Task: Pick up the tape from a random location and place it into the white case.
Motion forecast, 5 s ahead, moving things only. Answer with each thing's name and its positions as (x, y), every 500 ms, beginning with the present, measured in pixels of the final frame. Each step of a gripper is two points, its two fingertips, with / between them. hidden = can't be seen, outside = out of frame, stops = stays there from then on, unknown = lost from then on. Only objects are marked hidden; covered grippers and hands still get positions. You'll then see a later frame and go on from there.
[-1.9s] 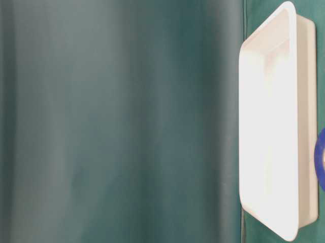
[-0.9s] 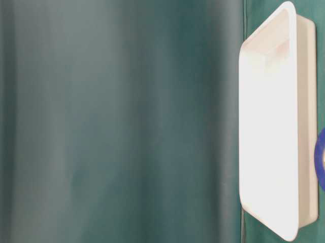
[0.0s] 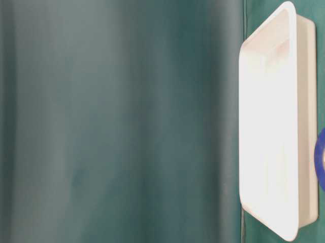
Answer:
left gripper: outside (97, 242)/(99, 242) (138, 239)/(142, 242) (176, 239)/(182, 242) (183, 240)/(189, 242) (183, 240)/(189, 242) (188, 238)/(194, 242) (253, 239)/(261, 242) (298, 236)/(307, 242) (315, 233)/(318, 242) (324, 234)/(324, 242)

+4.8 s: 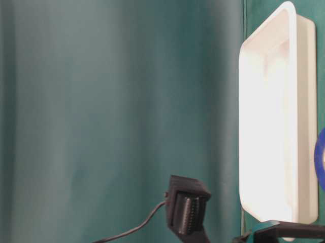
black tape roll: hidden hidden hidden hidden (230, 239) (152, 242) (149, 242) (149, 242) (151, 241) (153, 241) (155, 231)
left gripper: (324, 232)/(324, 242) (324, 238)/(324, 242) (313, 242)/(313, 242) (283, 242)/(285, 242) (259, 242)/(263, 242) outside outside outside outside outside outside

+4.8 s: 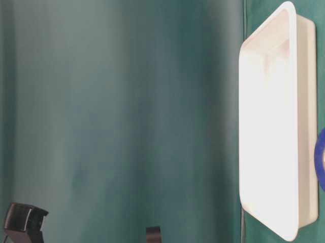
black tape roll: (154, 240) (156, 216) (157, 191) (159, 136) (161, 129) (161, 129) (172, 130) (216, 132) (240, 132) (259, 132) (278, 131)
left gripper: outside outside (165, 185)/(166, 187) (166, 128)/(167, 129) (169, 122)/(171, 123) (169, 122)/(171, 123) (180, 122)/(182, 124) (226, 124)/(228, 125) (250, 124)/(252, 125) (267, 123)/(270, 125) (285, 123)/(288, 125)

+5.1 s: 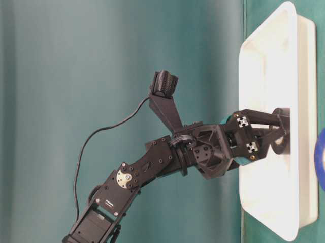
left gripper: (288, 123)/(292, 125) (265, 124)/(268, 125) (191, 131)/(193, 133) (183, 134)/(185, 136) (191, 134)/(197, 139) (175, 152)/(187, 165) (144, 208)/(149, 233) outside outside outside outside

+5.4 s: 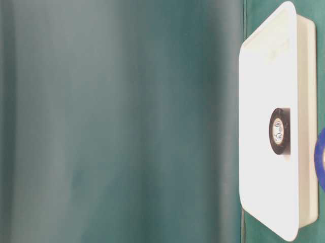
right gripper: outside (140, 14)/(143, 0) (146, 19)/(149, 0) (175, 21)/(180, 0) (210, 16)/(217, 0) (208, 16)/(215, 0) (209, 18)/(216, 0) (228, 21)/(236, 0) (282, 26)/(289, 0) (322, 30)/(324, 3) (324, 29)/(324, 6)

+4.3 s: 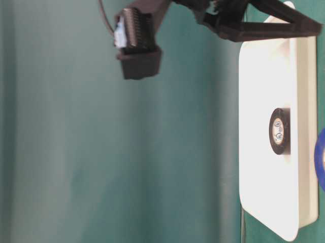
white tape roll: hidden hidden hidden hidden (311, 38) (243, 36) (199, 33) (192, 31) stops
right gripper: (320, 29)/(324, 1) (324, 30)/(324, 5) (324, 26)/(324, 8) (324, 22)/(324, 10) (312, 20)/(313, 12) (247, 23)/(250, 11) (204, 23)/(208, 10) (198, 20)/(202, 7) stops

